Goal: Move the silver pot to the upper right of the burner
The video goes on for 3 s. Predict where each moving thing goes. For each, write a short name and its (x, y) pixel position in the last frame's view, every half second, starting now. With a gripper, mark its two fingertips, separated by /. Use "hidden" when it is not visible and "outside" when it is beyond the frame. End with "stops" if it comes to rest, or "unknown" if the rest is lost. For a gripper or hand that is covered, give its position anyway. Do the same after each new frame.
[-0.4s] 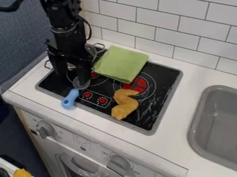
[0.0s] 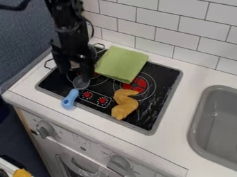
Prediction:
silver pot: (73, 58) (71, 58) (69, 59) (67, 60) (85, 50) (139, 63) (153, 73)
black robot gripper: (65, 73)/(86, 81) (67, 69)/(84, 76) (70, 65)/(82, 71) (72, 61)/(80, 66) (95, 54)/(99, 57) (151, 71)/(154, 74) (165, 85)/(168, 88)

